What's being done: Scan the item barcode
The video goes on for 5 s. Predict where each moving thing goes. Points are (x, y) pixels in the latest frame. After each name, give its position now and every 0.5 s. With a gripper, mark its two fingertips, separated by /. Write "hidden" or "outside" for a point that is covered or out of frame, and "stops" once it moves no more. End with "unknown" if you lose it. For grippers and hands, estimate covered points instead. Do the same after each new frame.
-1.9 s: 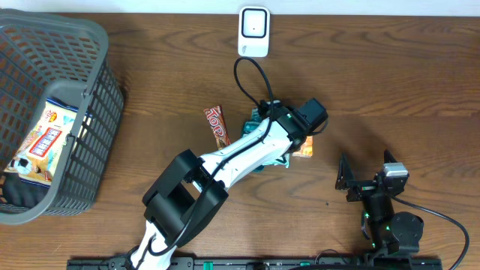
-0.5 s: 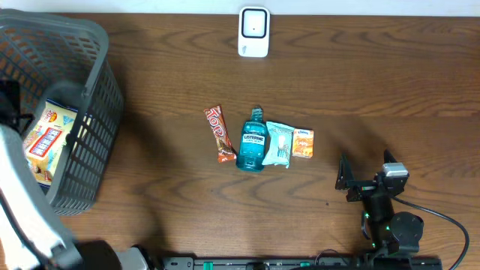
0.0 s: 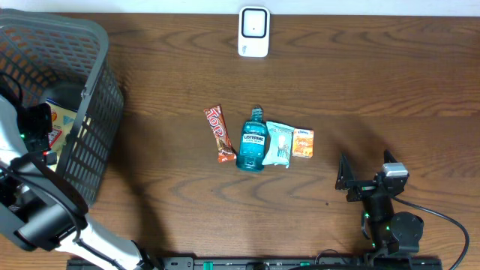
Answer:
yellow snack bag: (43, 143) (43, 143) (42, 146) (27, 118) (18, 81) (92, 64) (162, 88) (188, 127) (207, 137) (231, 141) (234, 139)
red candy bar: (220, 133) (220, 133) (220, 133) (220, 133) (220, 133) (220, 133) (220, 133) (220, 133) (234, 138) (253, 144) (257, 146)
blue Listerine bottle: (253, 141) (253, 141) (253, 141) (253, 141) (253, 141) (253, 141) (253, 141) (253, 141) (262, 143) (275, 146) (277, 146)
mint green wipes packet: (278, 144) (278, 144) (278, 144) (278, 144) (278, 144) (278, 144) (278, 144) (278, 144) (287, 145) (299, 147) (302, 148)
small orange tissue pack: (302, 143) (302, 143) (302, 143) (302, 143) (302, 143) (302, 143) (302, 143) (302, 143) (311, 144) (322, 146) (325, 146)
robot's left gripper: (53, 162)/(49, 128) (54, 157)/(47, 125) (56, 154)/(55, 148) (44, 146)/(44, 144) outside (87, 53)/(88, 52) (160, 95)/(162, 95) (179, 126)/(180, 126) (194, 134)/(196, 134) (228, 138)/(229, 138) (205, 109)/(238, 121)

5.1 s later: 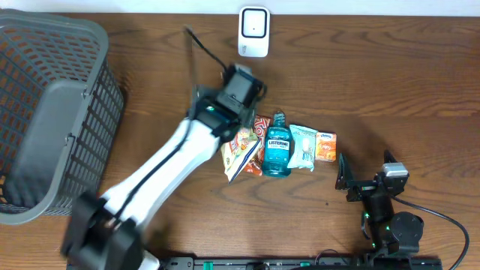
robot's left gripper: (206, 87)/(243, 97) (149, 6)/(212, 14) (99, 37)/(166, 42) (58, 80)/(131, 88) outside/(72, 174) outside/(69, 234) (54, 175)/(119, 176) (95, 161)/(145, 160) (92, 167)/(144, 167) (89, 173)/(142, 173) (89, 173)/(142, 173)
robot's right gripper: (343, 154)/(382, 151) (343, 154)/(382, 151) (343, 154)/(382, 151) (343, 154)/(382, 151) (343, 154)/(382, 151) (343, 154)/(382, 151) (343, 154)/(382, 151) (334, 157)/(372, 148) (304, 191)/(330, 158) (308, 178)/(334, 145) (331, 135)/(367, 124)

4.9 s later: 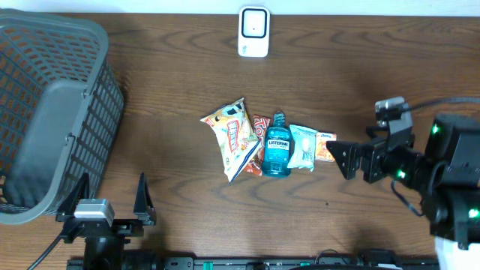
small orange tissue pack: (325, 146) (325, 146) (325, 146) (326, 146) (328, 147) (325, 149) (306, 145) (287, 142) (272, 138) (272, 132) (269, 98)
robot's right gripper: (329, 142)/(365, 129) (333, 124)/(371, 113) (319, 146)/(345, 144) (312, 144)/(331, 144) (320, 146)/(332, 145) (324, 150)/(324, 150) (287, 148)/(287, 148) (277, 146)/(277, 146) (274, 141)/(274, 141) (273, 140)/(273, 140) (277, 96)/(277, 96)

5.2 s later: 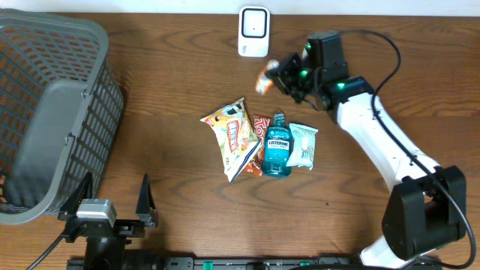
small orange tissue pack: (266, 77) (259, 47) (252, 20) hidden hidden hidden hidden hidden hidden (478, 150) (478, 150)
robot's right gripper: (268, 72)/(268, 72) (259, 31)/(259, 31) (252, 16)/(252, 16) (263, 34)/(263, 34) (390, 26)/(390, 26) outside (475, 121)/outside (404, 70)/(433, 96) (292, 99)/(327, 108) (286, 123)/(324, 123) (290, 139)/(324, 140)

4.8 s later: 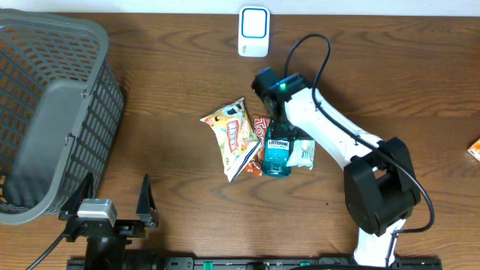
yellow snack bag: (233, 139) (230, 139) (228, 139) (224, 139) (215, 142) stops
red candy bar: (257, 146) (255, 146) (253, 146) (251, 146) (241, 150) stops
blue Listerine bottle: (277, 146) (275, 146) (274, 146) (270, 148) (262, 152) stops
mint green wipes packet: (301, 146) (302, 147) (304, 147) (294, 149) (282, 155) (274, 157) (270, 174) (265, 186) (261, 154) (267, 76) (261, 26)
robot's right gripper: (288, 133)/(323, 134) (294, 148)/(323, 149) (306, 149)/(312, 149) (288, 152)/(288, 152) (277, 155)/(277, 155) (271, 156)/(271, 156) (260, 177)/(260, 177) (264, 196)/(264, 196) (256, 156)/(256, 156) (276, 97)/(276, 97) (270, 33)/(270, 33)

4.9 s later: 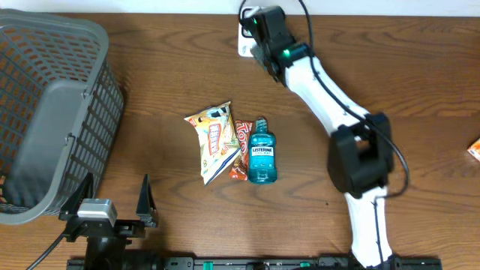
blue Listerine bottle: (262, 152) (262, 152) (262, 152) (262, 152) (262, 152) (262, 152) (262, 152) (262, 152) (268, 152) (266, 147) (265, 143)
mint green wipes packet: (259, 26) (273, 24) (335, 53) (408, 88) (448, 113) stops
robot's left gripper: (94, 172)/(146, 174) (94, 172)/(146, 174) (94, 172)/(146, 174) (94, 172)/(146, 174) (90, 172)/(143, 173) (59, 179)/(114, 167) stops
robot's right gripper: (270, 39)/(270, 39) (274, 27)/(274, 27) (313, 49)/(313, 49) (431, 90)/(431, 90) (438, 109)/(476, 120) (416, 56)/(455, 77) (282, 102)/(320, 107) (246, 148)/(280, 145) (261, 161)/(278, 158) (268, 153)/(276, 151) (263, 152)/(270, 151)

